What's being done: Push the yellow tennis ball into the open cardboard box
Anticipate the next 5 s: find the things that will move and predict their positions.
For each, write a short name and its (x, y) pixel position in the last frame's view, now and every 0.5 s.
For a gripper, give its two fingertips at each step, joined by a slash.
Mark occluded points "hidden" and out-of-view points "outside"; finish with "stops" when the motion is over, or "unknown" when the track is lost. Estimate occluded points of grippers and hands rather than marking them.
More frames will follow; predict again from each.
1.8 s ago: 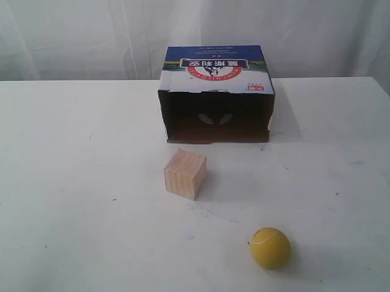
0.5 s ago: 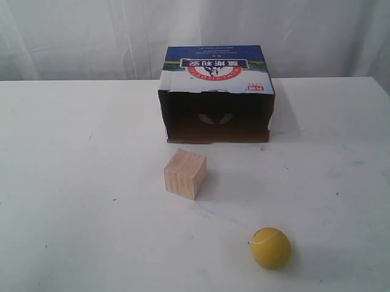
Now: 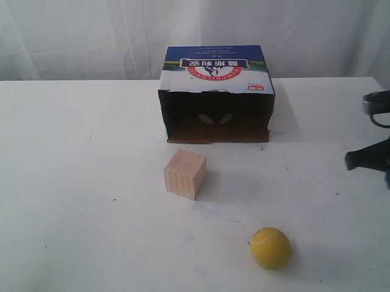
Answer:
yellow tennis ball: (271, 248) (271, 248) (268, 230) (263, 213) (260, 191) (259, 173) (254, 160) (244, 165) (239, 166) (238, 160) hidden
robot's right gripper: (386, 184)/(386, 184) (277, 242)/(277, 242) (264, 191)/(264, 191) (259, 184)/(259, 184) (259, 143)/(259, 143) (254, 155)/(254, 155) (245, 141)/(245, 141) (238, 116)/(238, 116) (232, 164)/(232, 164) (234, 137)/(234, 137) (229, 133)/(229, 133)

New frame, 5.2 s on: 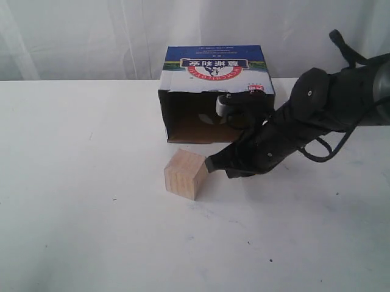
yellow tennis ball: hidden hidden (235, 96) (220, 90) (209, 93) (198, 97) (191, 95) (188, 91) (191, 90) (195, 91) (191, 94)
robot's right gripper: (227, 172)/(227, 172) (224, 144)/(224, 144) (241, 176)/(242, 176) (355, 160)/(355, 160) outside outside outside outside stops

